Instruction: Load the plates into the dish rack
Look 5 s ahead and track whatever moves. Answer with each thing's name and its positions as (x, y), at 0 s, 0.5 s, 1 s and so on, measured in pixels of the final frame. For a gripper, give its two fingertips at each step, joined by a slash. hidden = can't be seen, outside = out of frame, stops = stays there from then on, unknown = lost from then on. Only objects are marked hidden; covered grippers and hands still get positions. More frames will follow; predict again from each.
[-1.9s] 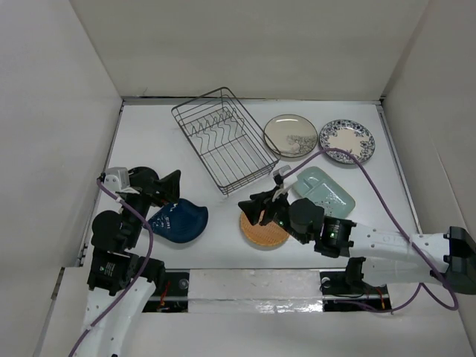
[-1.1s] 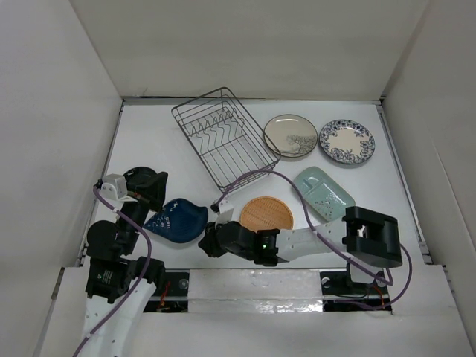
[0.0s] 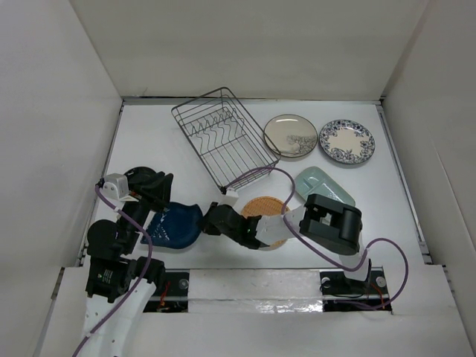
dark blue leaf-shaped plate: (174, 225) (189, 224) (203, 172) (228, 100) (236, 91) (237, 95) (233, 101) (234, 106) (234, 118) stops
robot's left gripper: (164, 171)/(171, 172) (164, 171)/(170, 172) (156, 171)/(163, 172) (157, 171)/(164, 172) (161, 170)/(167, 171) (162, 170)/(168, 171) (162, 170)/(168, 171) (162, 170)/(168, 171) (162, 170)/(168, 171) (164, 170)/(167, 171) (159, 168)/(161, 168)
robot's right gripper: (199, 221)/(199, 221) (214, 223)/(214, 223) (232, 169)/(232, 169) (251, 96)/(251, 96) (251, 95)/(251, 95) (250, 96)/(250, 96) (243, 103)/(243, 103) (241, 106)/(243, 106) (240, 119)/(247, 119) (238, 94)/(244, 94) (181, 169)/(181, 169)

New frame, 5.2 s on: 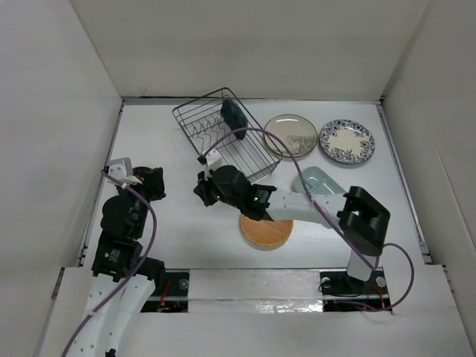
small black round plate: (139, 184) (139, 184) (139, 184) (139, 184) (139, 182) (138, 175) (142, 163) (164, 144) (194, 128) (220, 113) (226, 101)
robot's left gripper: (158, 168)/(161, 167) (139, 177)/(148, 169) (120, 196)/(127, 180) (127, 206)/(130, 194) (126, 199)/(127, 191) (125, 191)/(126, 189) (123, 175)/(123, 174) (148, 154)/(148, 153) (181, 151)/(182, 151) (182, 143)/(194, 140) (182, 145)/(200, 147)
robot's right gripper: (194, 188)/(194, 188) (230, 184)/(230, 184) (244, 179)/(250, 175) (253, 174)/(259, 171) (255, 174)/(261, 172) (256, 173)/(262, 170) (247, 178)/(261, 171) (206, 153)/(223, 144) (212, 135)/(213, 135) (232, 106)/(232, 106) (230, 96)/(230, 96)

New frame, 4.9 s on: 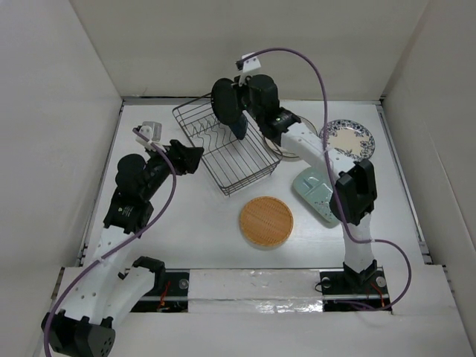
small black round plate: (226, 101) hidden hidden (227, 118) (229, 120) stops
orange woven round plate: (266, 222) (266, 222) (266, 222) (266, 222) (266, 222) (266, 222) (264, 221) (254, 209) (253, 151) (235, 90) (223, 103)
robot's left gripper: (185, 145)/(202, 147) (181, 146)/(198, 148) (181, 146)/(198, 148) (180, 146)/(198, 148) (181, 146)/(196, 148) (188, 147)/(189, 147) stops
robot's right gripper: (234, 90)/(235, 90) (227, 102)/(227, 102) (231, 98)/(232, 98) (230, 106)/(234, 104) (238, 108)/(238, 108) (292, 185)/(292, 185) (282, 222)/(295, 225) (277, 216)/(277, 216) (275, 152)/(275, 152) (249, 85)/(249, 85) (232, 98)/(232, 98)

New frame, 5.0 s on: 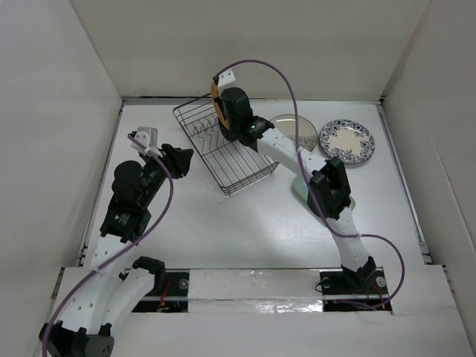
orange woven round plate: (222, 104) (222, 119) (224, 120) (224, 120) (224, 120) (224, 120) (224, 120) (224, 120) (224, 120) (224, 120) hidden
cream plate with tree pattern: (290, 136) (290, 136) (290, 136) (290, 136) (289, 135) (286, 128) (291, 109) (257, 78) (232, 98) (219, 113) (216, 120)
robot's right gripper: (231, 99)/(231, 99) (222, 123)/(233, 120) (292, 115)/(292, 115) (309, 145)/(319, 152) (305, 142)/(309, 148) (302, 140)/(302, 140) (322, 114)/(322, 114) (269, 78)/(269, 78) (237, 96)/(237, 96) (228, 111)/(228, 111) (219, 121)/(236, 117)

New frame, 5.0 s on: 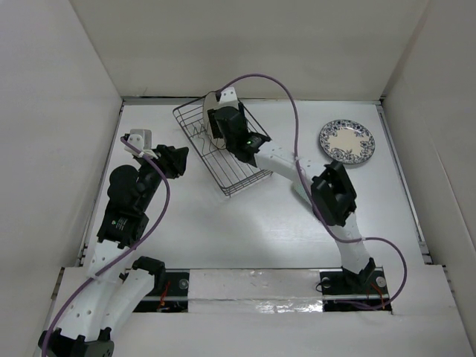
pale green rectangular plate: (324, 196) (324, 196) (324, 196) (317, 197) (311, 185) (312, 160) (251, 100) (218, 117) (213, 123) hidden (208, 132)
robot's left gripper: (174, 146)/(186, 147) (173, 146)/(185, 147) (175, 147)/(186, 148) (175, 147)/(186, 148) (175, 147)/(186, 148) (175, 147)/(186, 148) (173, 147)/(177, 147) (170, 147)/(172, 147) (170, 147)/(172, 147) (172, 147)/(174, 147) (174, 147)/(176, 147)
robot's right gripper: (219, 121)/(236, 117) (317, 142)/(317, 142) (341, 170)/(357, 184) (324, 188)/(334, 197) (319, 202)/(321, 203) (328, 182)/(328, 182) (261, 91)/(261, 91) (229, 113)/(229, 113) (227, 111)/(227, 111) (224, 117)/(224, 117) (220, 124)/(222, 124)

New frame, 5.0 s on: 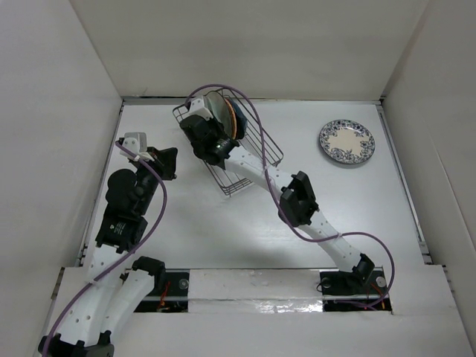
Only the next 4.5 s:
blue floral-rimmed plate: (347, 141) (347, 141) (347, 141) (347, 141) (343, 137) (330, 125) (228, 70) (192, 114) (194, 125) (199, 133)
robot's left gripper: (174, 147)/(176, 147) (175, 148)/(177, 148) (176, 148)/(178, 148) (176, 148)/(179, 148) (174, 148)/(178, 148) (173, 148)/(178, 148) (167, 147)/(173, 147) stops
robot's right gripper: (220, 124)/(222, 124) (212, 128)/(222, 125) (290, 98)/(290, 98) (356, 158)/(363, 172) (346, 155)/(346, 157) (340, 147)/(340, 147) (256, 80)/(256, 80) (213, 111)/(213, 111) (212, 111)/(212, 111) (213, 124)/(213, 124)

